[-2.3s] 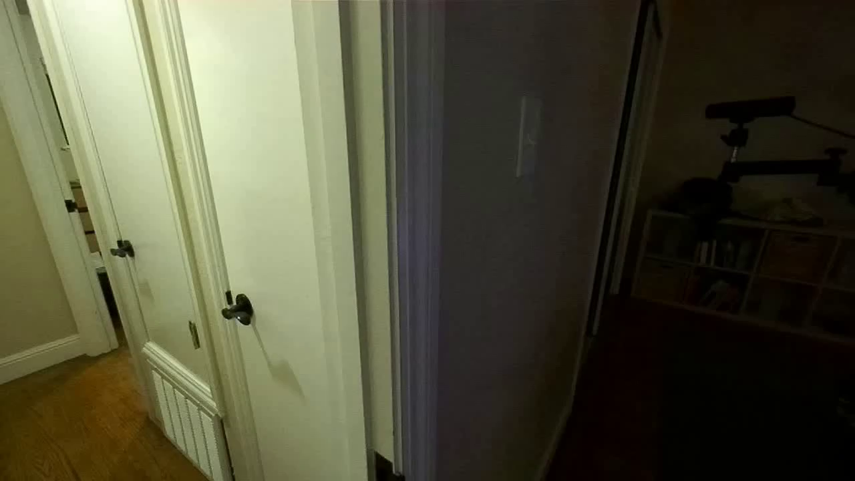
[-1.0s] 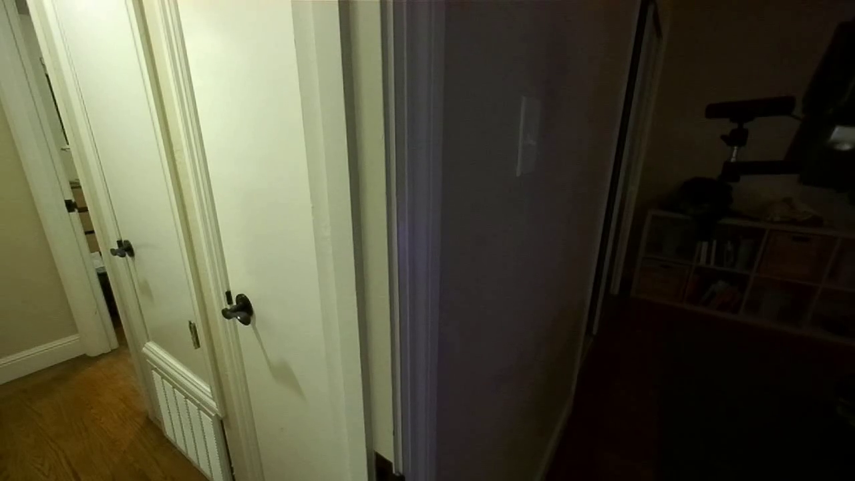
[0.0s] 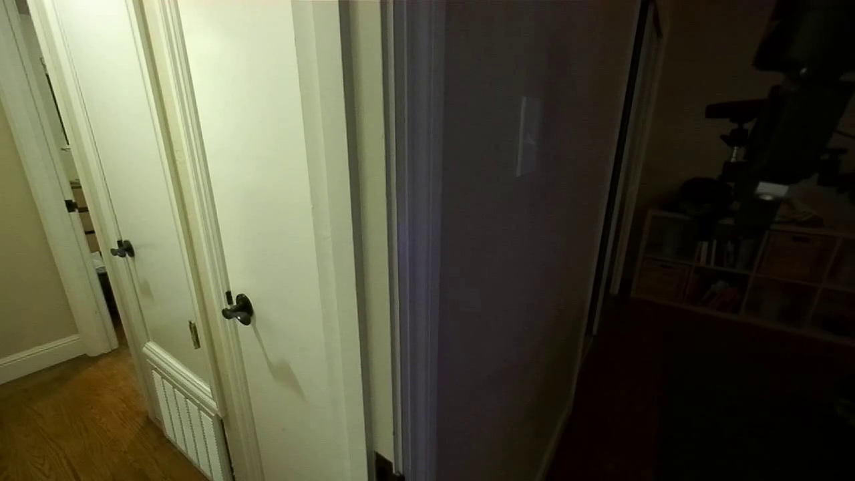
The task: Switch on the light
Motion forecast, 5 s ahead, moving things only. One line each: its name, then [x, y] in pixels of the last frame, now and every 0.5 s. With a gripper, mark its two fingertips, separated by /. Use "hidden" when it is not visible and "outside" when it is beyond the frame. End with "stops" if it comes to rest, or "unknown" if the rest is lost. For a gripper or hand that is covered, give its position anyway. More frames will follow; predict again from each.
gripper: [740, 202]/[747, 226] [691, 188]/[681, 210] [657, 189]/[639, 207] [647, 192]/[629, 209] [611, 182]/[590, 196] [580, 167]/[559, 177] [550, 166]/[540, 170] [539, 159]/[538, 159] [537, 158]/[535, 159] [535, 161]/[534, 161] [536, 153]/[534, 153]

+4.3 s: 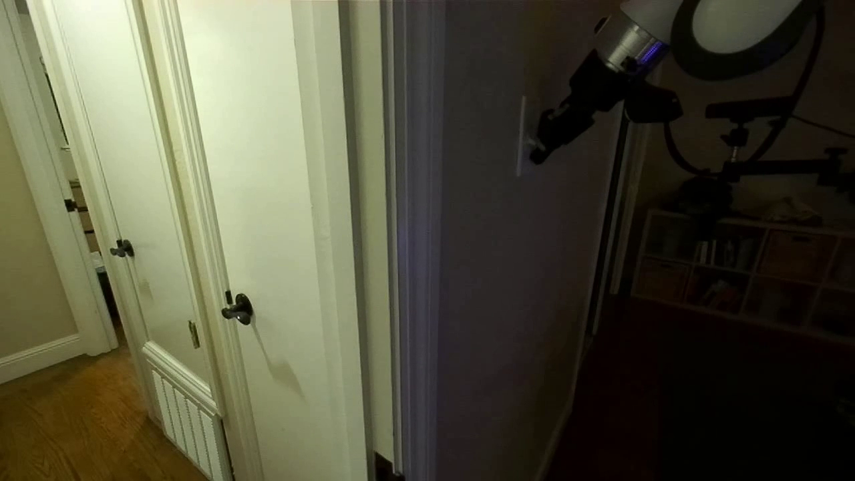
gripper: [535, 161]/[534, 161] [535, 159]/[534, 159] [536, 140]/[535, 140] [545, 129]/[544, 129] [554, 146]/[553, 146] [548, 153]/[546, 153] [546, 153]/[544, 153] [543, 149]/[541, 150] [537, 161]/[536, 161] [534, 157]/[533, 157] [538, 140]/[537, 141]

